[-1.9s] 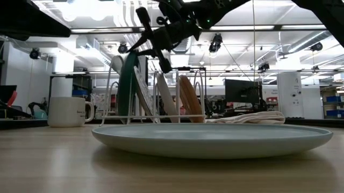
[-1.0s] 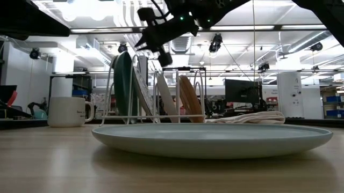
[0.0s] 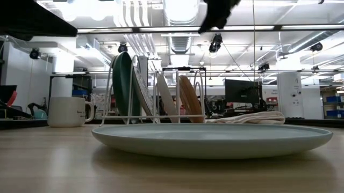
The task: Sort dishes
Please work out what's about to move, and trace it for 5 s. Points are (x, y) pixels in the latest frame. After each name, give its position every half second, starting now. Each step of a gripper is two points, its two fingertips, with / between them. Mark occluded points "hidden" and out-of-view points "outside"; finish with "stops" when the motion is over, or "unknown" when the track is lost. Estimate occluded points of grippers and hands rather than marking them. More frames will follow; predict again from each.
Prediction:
large pale blue-gray plate: (212, 139) (212, 139) (212, 139) (212, 139) (212, 139) (214, 121) (220, 114) (226, 108) (202, 25) (179, 3) (154, 17)
robot's left gripper: (77, 33)/(77, 33) (86, 41)/(86, 41) (92, 90)/(92, 90) (108, 110)/(108, 110) (109, 117)/(109, 117) (111, 133)/(111, 133) (113, 135)/(113, 135) (104, 125)/(104, 125) (101, 112)/(101, 112) stops
robot's right gripper: (199, 32)/(199, 32) (215, 70)/(215, 70) (226, 87)/(226, 87) (243, 95)/(244, 97) (243, 101)/(248, 112) (241, 110)/(247, 124) (219, 115)/(221, 128) (221, 87)/(221, 88) outside outside outside

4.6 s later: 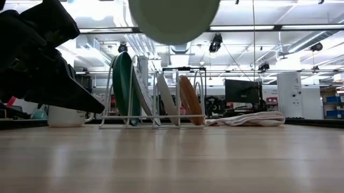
large pale blue-gray plate: (174, 2) (149, 20) (152, 28) (155, 32) (150, 38) (146, 44) (143, 46) (131, 70) (123, 86) stops
robot's left gripper: (102, 110)/(102, 110) (102, 111)/(102, 111) (99, 119)/(99, 119) (98, 119)/(98, 119) (99, 118)/(99, 118) (100, 117)/(100, 117) (100, 117)/(100, 117) (100, 117)/(100, 117) (100, 117)/(100, 117) (100, 116)/(100, 116) (118, 72)/(118, 72)
robot's right gripper: outside outside (160, 13)/(160, 13) (163, 10)/(163, 10) (158, 20)/(158, 20) (152, 26)/(152, 26) (152, 25)/(151, 23) (150, 21)/(149, 17) (151, 21)/(149, 18) (167, 14)/(167, 12) (188, 39)/(188, 39)

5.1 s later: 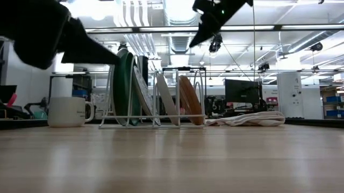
robot's left gripper: (120, 62)/(120, 62) (126, 36)/(126, 36) (128, 46)/(128, 46) (127, 56)/(127, 56) (127, 58)/(127, 58) (145, 11)/(145, 11) outside (115, 3)/(115, 3) (100, 26)/(100, 26) (95, 35)/(95, 35) (87, 64)/(87, 64)
robot's right gripper: (189, 46)/(189, 46) (196, 63)/(196, 63) (209, 58)/(209, 58) (211, 54)/(211, 54) (211, 54)/(211, 54) (203, 33)/(203, 33) (216, 17)/(216, 17) (244, 12)/(244, 12) (264, 21)/(264, 21) (271, 34)/(271, 34) (270, 40)/(270, 41)

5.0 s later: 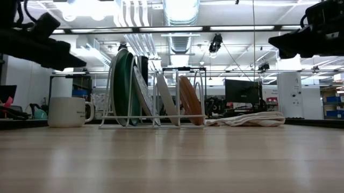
robot's left gripper: (87, 64)/(87, 64) (76, 65)/(76, 65) (75, 76)/(75, 76) stops
robot's right gripper: (270, 40)/(270, 41) (267, 46)/(267, 46) (266, 48)/(266, 48) stops

